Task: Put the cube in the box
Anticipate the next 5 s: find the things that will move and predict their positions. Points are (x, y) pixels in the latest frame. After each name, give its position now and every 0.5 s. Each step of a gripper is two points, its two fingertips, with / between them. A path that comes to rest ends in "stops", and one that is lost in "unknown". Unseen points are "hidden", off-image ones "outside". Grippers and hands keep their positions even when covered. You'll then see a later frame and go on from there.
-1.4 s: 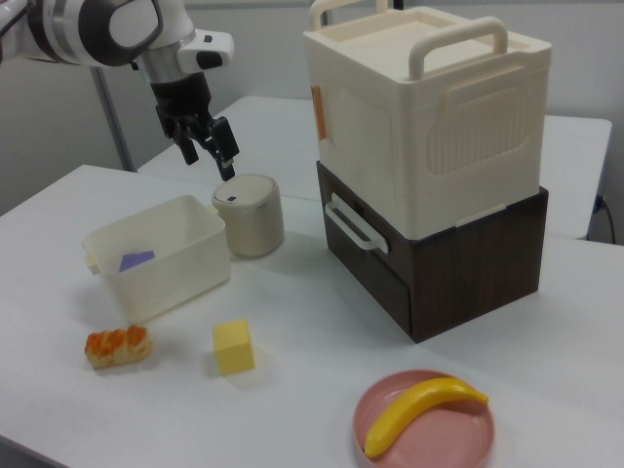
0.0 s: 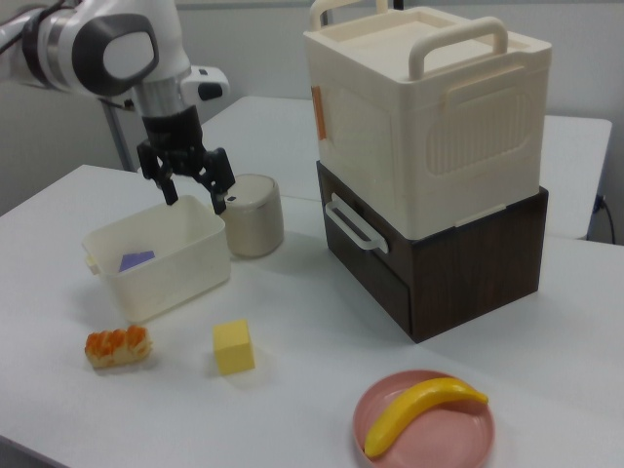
yellow cube: (233, 346) (233, 346) (233, 346) (233, 346) (233, 346) (235, 345) (242, 339) (216, 289) (178, 222) (150, 193) (141, 203)
gripper: (220, 210)/(175, 203) (254, 268)/(199, 272) (248, 301)/(194, 312) (252, 311)/(200, 325) (255, 332)/(204, 346) (259, 341)/(213, 354) (256, 340)/(227, 350) (260, 275)/(232, 285) (200, 184)/(173, 187) (155, 196)/(132, 193) (144, 210)/(116, 204)

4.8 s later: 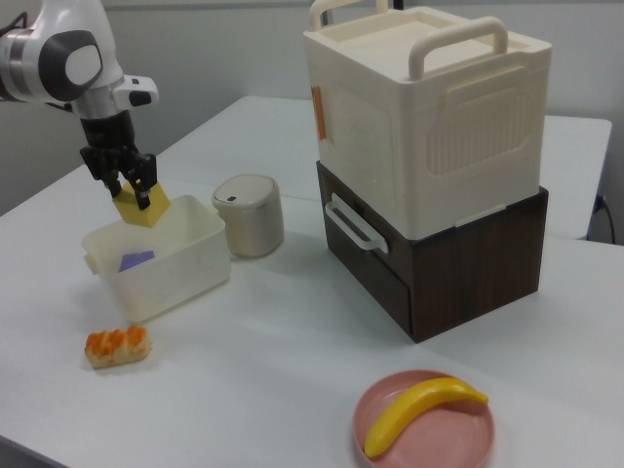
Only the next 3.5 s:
gripper: (144, 207)/(121, 202) (147, 206)/(109, 198) (152, 196)/(114, 187) (196, 167)/(161, 153) (214, 172)/(179, 157) (212, 171)/(176, 157) stops

